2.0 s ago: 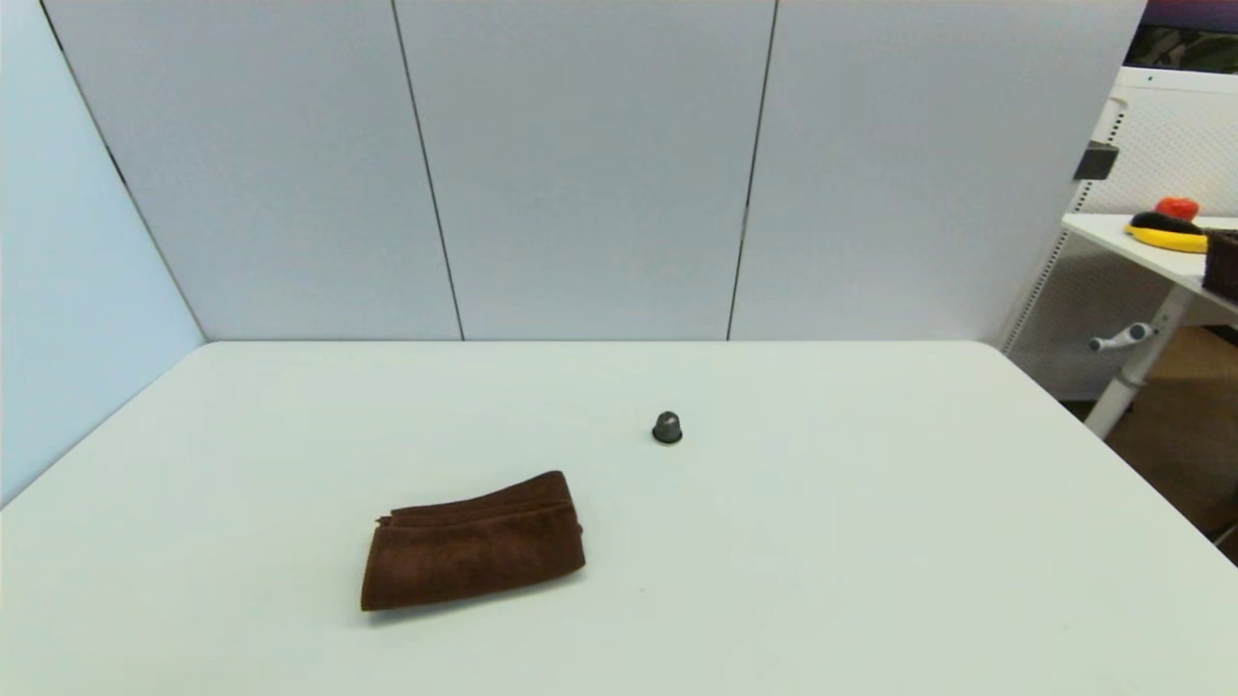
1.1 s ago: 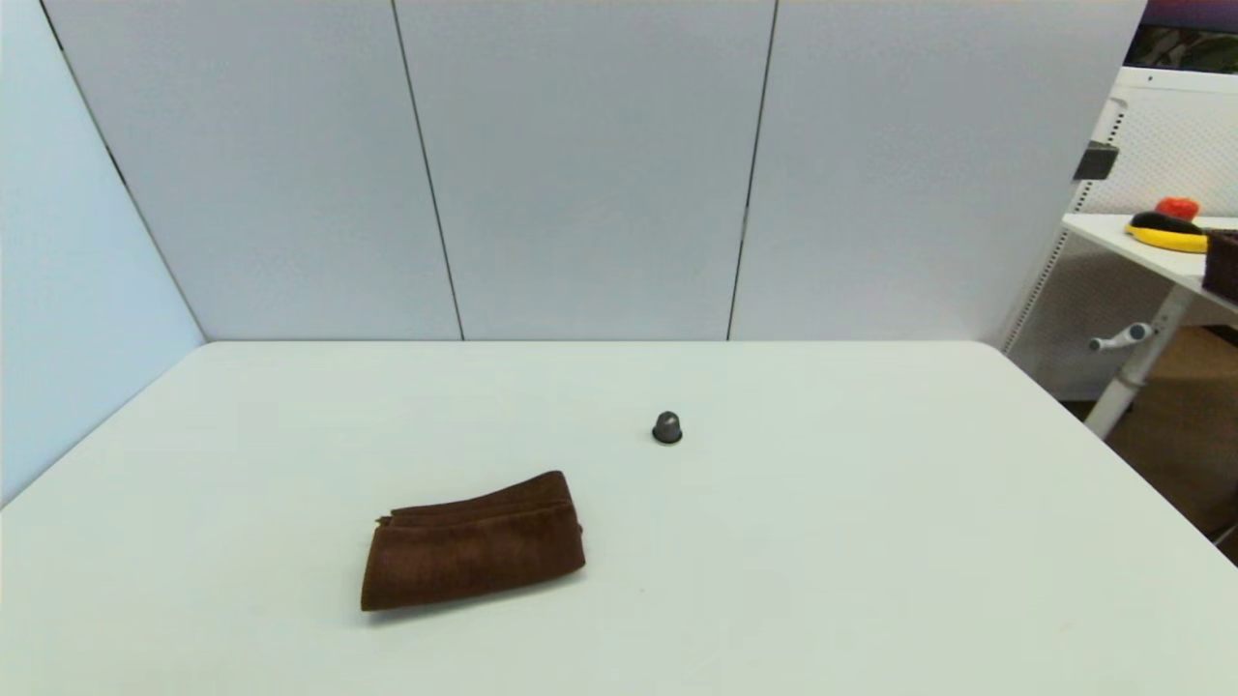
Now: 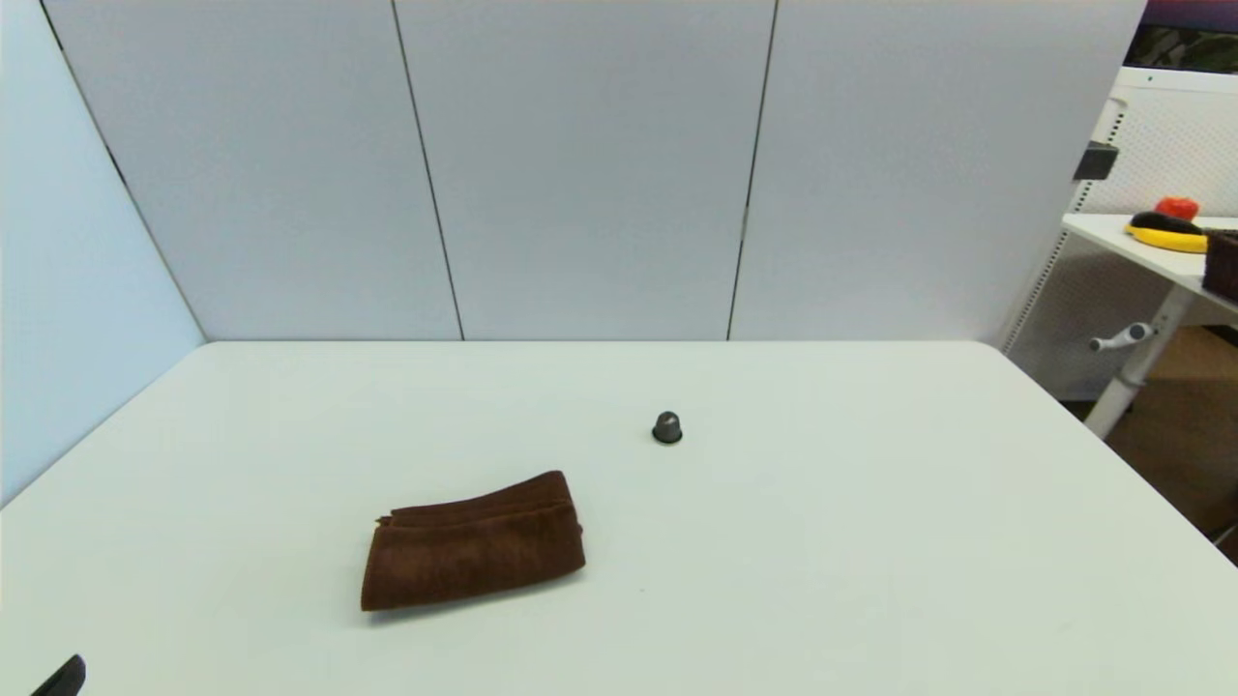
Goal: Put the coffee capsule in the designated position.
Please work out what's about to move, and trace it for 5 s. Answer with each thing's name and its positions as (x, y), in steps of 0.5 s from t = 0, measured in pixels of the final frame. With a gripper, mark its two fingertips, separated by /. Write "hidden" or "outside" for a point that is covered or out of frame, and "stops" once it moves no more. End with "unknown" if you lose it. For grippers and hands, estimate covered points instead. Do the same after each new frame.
robot's left gripper: outside/(78, 658) (140, 416)/(246, 486) (380, 348)/(437, 410) (493, 336)/(534, 390) (574, 356)/(611, 409) (623, 384)/(658, 438) (657, 375)/(692, 430) (661, 374)/(696, 430) (643, 358)/(687, 405) (634, 363)/(682, 408) (631, 367)/(680, 415)

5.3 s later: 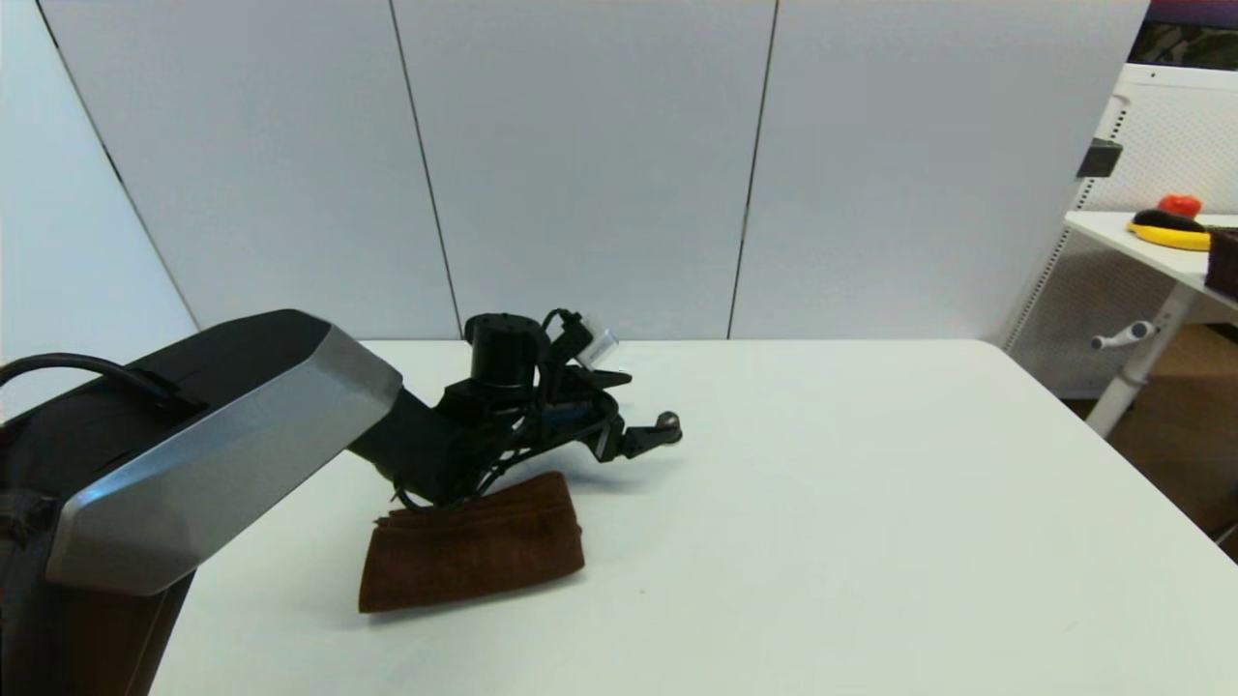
robot's left gripper: (638, 374)/(686, 424) (652, 386)/(700, 438) (661, 390)/(710, 442) (667, 391)/(716, 442) (670, 398)/(719, 450) (669, 400)/(718, 452) (669, 401)/(717, 453) (669, 398)/(717, 450) (668, 398)/(717, 452) (666, 398)/(715, 451) (676, 404)/(703, 432)

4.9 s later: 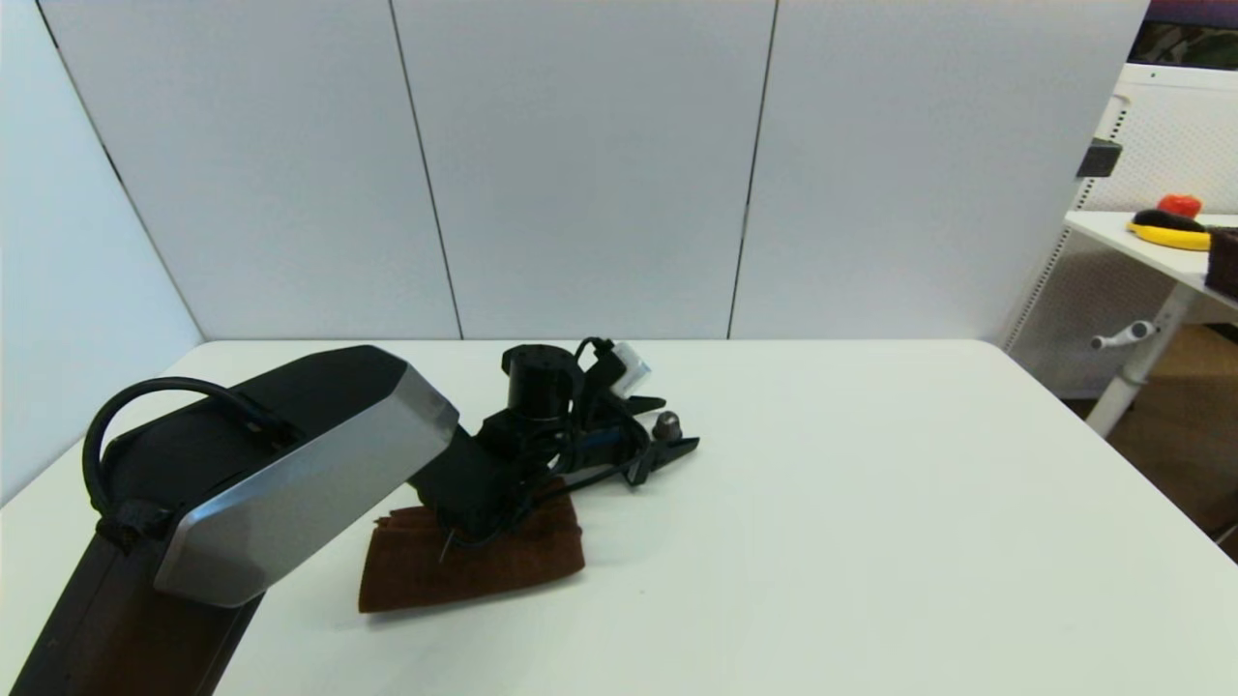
dark coffee capsule: (667, 427) (658, 409) (648, 390) (555, 387) (406, 394) (310, 425) (294, 471) (288, 504) (281, 520) (279, 541) (281, 555)
robot's left gripper: (673, 399)/(707, 436) (686, 414)/(694, 422) (682, 397)/(690, 405) (596, 348)/(604, 354) (422, 377)/(432, 381) (320, 404)/(332, 407) (315, 453)/(326, 456) (309, 482)/(321, 486) (300, 500)/(312, 504) (286, 506)/(321, 517) (268, 479)/(333, 499)

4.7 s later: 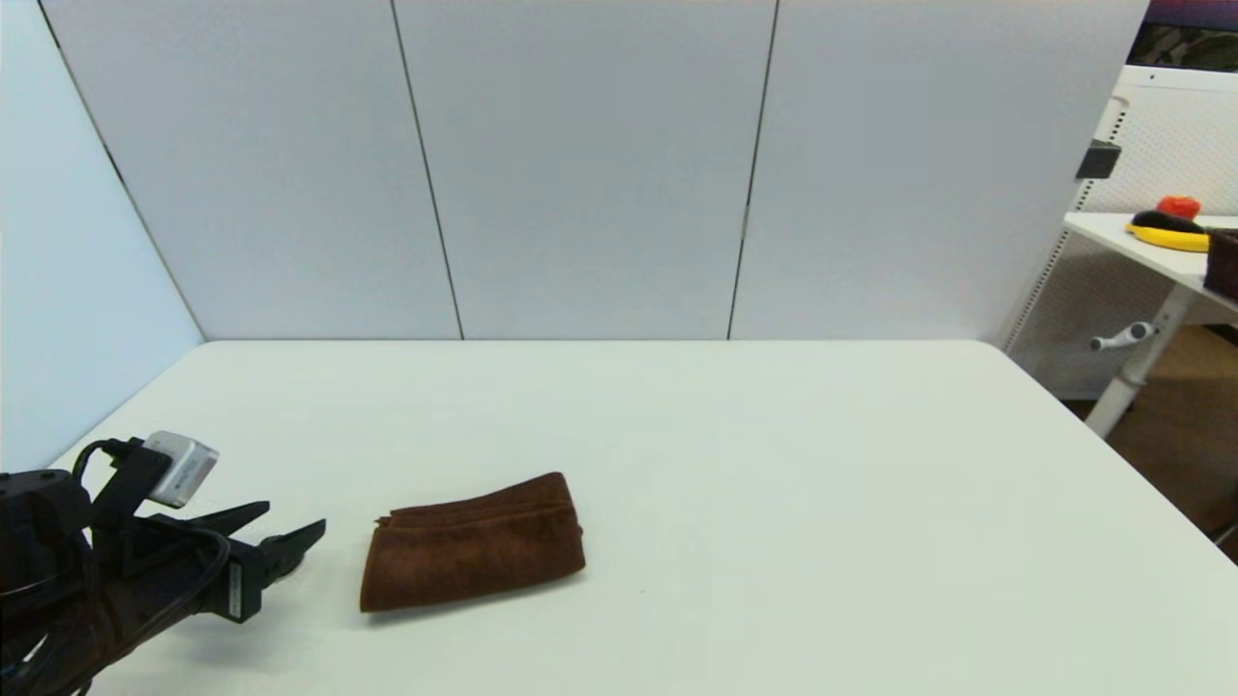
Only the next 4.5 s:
robot's left gripper: (278, 502)/(329, 519) (258, 430)/(331, 453) (202, 336)/(294, 364) (86, 358)/(203, 396) outside/(105, 566) outside/(111, 656) outside outside stops

